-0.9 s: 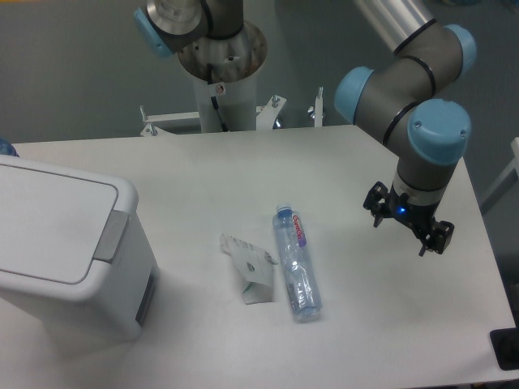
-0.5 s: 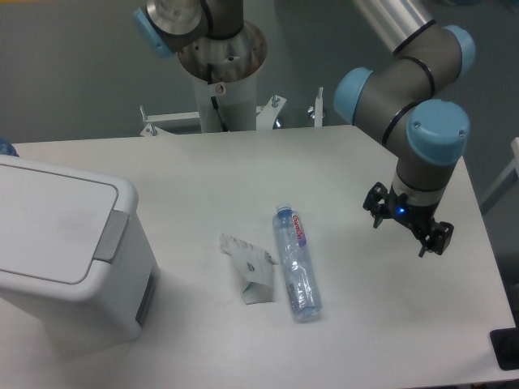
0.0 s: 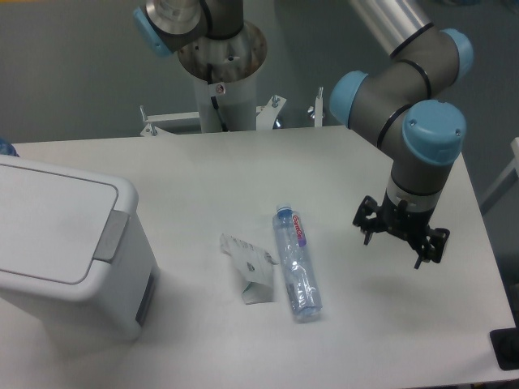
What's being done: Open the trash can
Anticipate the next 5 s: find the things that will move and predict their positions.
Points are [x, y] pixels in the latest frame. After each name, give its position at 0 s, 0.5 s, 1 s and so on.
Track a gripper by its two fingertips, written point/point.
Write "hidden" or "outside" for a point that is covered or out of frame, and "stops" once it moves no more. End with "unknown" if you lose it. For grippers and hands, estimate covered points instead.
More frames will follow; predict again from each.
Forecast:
gripper: [418, 262]/[372, 240] [392, 291]/[338, 279] [301, 299]/[243, 284] [235, 259]/[175, 242] [180, 254]/[119, 233] [175, 269]/[115, 248] [175, 270]/[115, 249] [175, 268]/[115, 248] [184, 269]/[122, 248] [271, 282]/[209, 267] [380, 276]/[323, 267]

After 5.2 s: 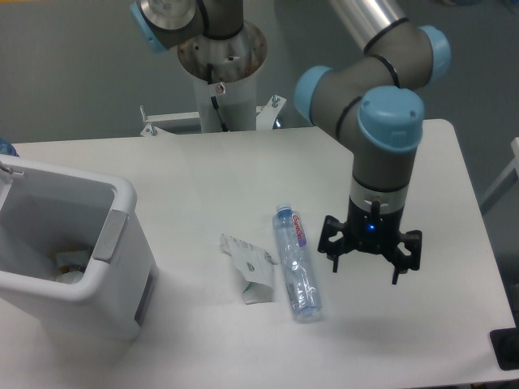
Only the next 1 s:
gripper: [396, 279]/[343, 269] [390, 279]/[340, 265] [382, 277]/[335, 257]

